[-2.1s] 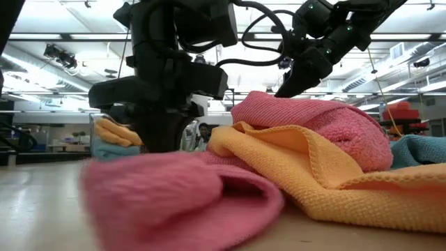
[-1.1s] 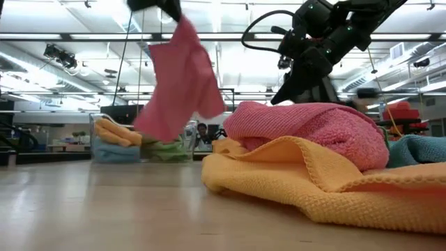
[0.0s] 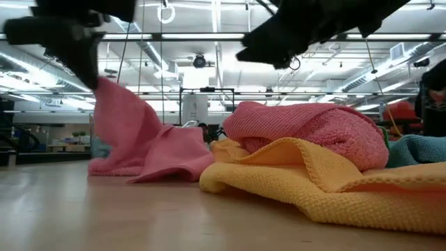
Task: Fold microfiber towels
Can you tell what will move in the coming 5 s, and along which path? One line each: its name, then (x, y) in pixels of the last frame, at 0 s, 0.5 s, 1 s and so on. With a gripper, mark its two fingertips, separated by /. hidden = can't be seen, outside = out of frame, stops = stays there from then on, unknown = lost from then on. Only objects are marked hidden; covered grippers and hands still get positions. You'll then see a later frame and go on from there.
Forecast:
pink microfiber towel with white tag: (143, 139) (137, 144) (139, 147) (139, 147) (139, 147) (139, 147) (144, 140) (149, 131) (150, 85) (184, 71) (211, 105)
robot's left gripper: (95, 87)/(94, 89) (69, 124)/(68, 124) (74, 133)/(74, 134) (82, 131)/(82, 133) (84, 131)/(84, 133) (84, 133)/(84, 134) (84, 133)/(84, 134) (81, 133)/(81, 134) (84, 64)/(84, 64) (76, 26)/(74, 26) (125, 13)/(120, 13)
robot's right gripper: (240, 46)/(235, 59) (182, 82)/(186, 91) (144, 111)/(153, 116) (147, 131)/(155, 122) (114, 147)/(130, 137) (139, 182)/(149, 167) (146, 183)/(147, 183) (147, 84)/(147, 84) outside outside outside

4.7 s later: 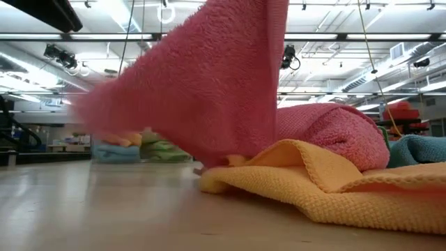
pink microfiber towel with white tag: (208, 80) (213, 122) (215, 124) (215, 124) (215, 124) (213, 123) (174, 87) (139, 45) (157, 91) (136, 115) (153, 136)
robot's left gripper: (80, 30)/(72, 31) (155, 18)/(153, 20) (176, 90)/(174, 101) (170, 129)/(166, 141) (173, 147)/(171, 159) (161, 115)/(161, 116) (108, 6)/(108, 6) outside outside outside (55, 79)/(54, 80)
robot's right gripper: outside outside outside outside outside outside outside outside outside (218, 13)/(217, 14) (212, 56)/(212, 56)

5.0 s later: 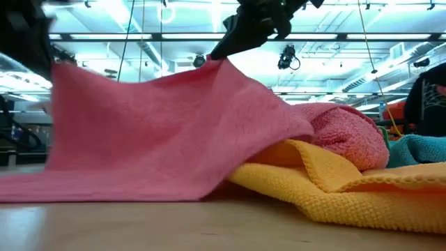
pink microfiber towel with white tag: (153, 136) (150, 134) (146, 131) (143, 129) (139, 133) (135, 138) (143, 151) (150, 157) (149, 157) (127, 150) (91, 138)
robot's left gripper: (55, 79)/(54, 80) (74, 85)/(73, 86) (47, 89)/(45, 90) (8, 110)/(5, 111) outside outside outside outside outside outside outside
robot's right gripper: (212, 56)/(212, 56) (217, 62)/(216, 62) (236, 47)/(235, 47) (269, 46)/(266, 47) (273, 60)/(270, 61) (284, 66)/(280, 67) (307, 63)/(275, 80) (308, 63)/(274, 81) (290, 70)/(264, 86) (281, 59)/(256, 76) (252, 16)/(231, 29)

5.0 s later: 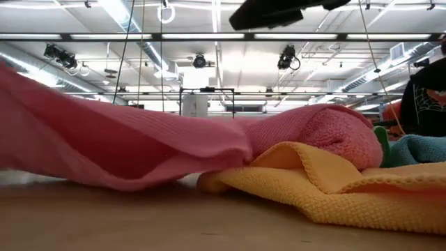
pink microfiber towel with white tag: (91, 138) (89, 109) (88, 80) (94, 70) (111, 89) (122, 108) (102, 123) (84, 141) (70, 165) (70, 183) (71, 182)
robot's left gripper: outside outside outside outside outside outside (105, 1)/(103, 3) (111, 77)/(108, 80) (78, 64)/(4, 97) (64, 145)/(14, 170) (58, 150)/(20, 170)
robot's right gripper: (252, 16)/(231, 29) (223, 0)/(210, 9) (192, 14)/(189, 21) outside/(201, 4) (225, 16)/(219, 24) (210, 3)/(201, 18) outside/(202, 2) outside/(203, 10) outside/(205, 14) stops

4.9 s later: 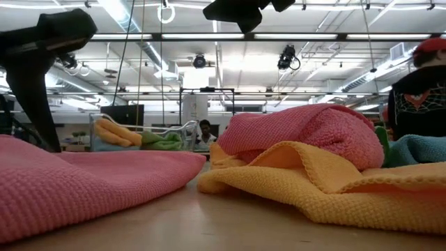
pink microfiber towel with white tag: (70, 183) (78, 177) (86, 172) (98, 162) (115, 173) (131, 182) (143, 185) (143, 185) (139, 186) (136, 185) (133, 181)
robot's left gripper: (60, 151)/(18, 173) (55, 152)/(26, 167) (91, 122)/(91, 122) (199, 91)/(198, 92) (251, 117)/(247, 122) (162, 88)/(126, 115) (69, 125)/(30, 150) (73, 146)/(38, 175) (93, 151)/(80, 165) (116, 128)/(115, 129) (105, 112)/(102, 117)
robot's right gripper: outside/(205, 15) outside/(205, 15) outside/(207, 17) outside/(218, 8) outside/(223, 15) (237, 1)/(225, 18) outside/(223, 16) outside/(222, 14) outside/(221, 13) (238, 1)/(225, 19) (218, 69)/(213, 80)

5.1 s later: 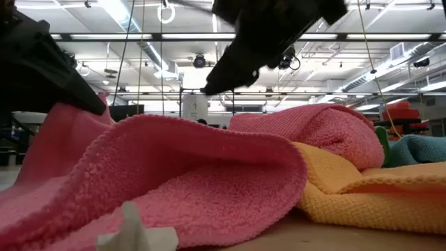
pink microfiber towel with white tag: (132, 180) (131, 177) (132, 179) (137, 183) (141, 186) (142, 188) (143, 188) (143, 188) (141, 181) (139, 176) (139, 174)
robot's left gripper: (106, 110)/(104, 114) (106, 101)/(103, 107) (92, 100)/(88, 107) (80, 118)/(43, 155) (46, 109)/outside (47, 108)/(4, 140) (23, 112)/outside (35, 114)/(1, 135) (35, 116)/(9, 132) outside (36, 32)/(27, 35)
robot's right gripper: (206, 86)/(204, 95) (173, 135)/(176, 145) (165, 122)/(157, 146) (184, 119)/(161, 147) (222, 110)/(194, 139) (162, 82)/(150, 102) (150, 124)/(148, 140) (141, 122)/(135, 147) (137, 153)/(137, 156) (133, 66)/(133, 67) (149, 103)/(149, 103)

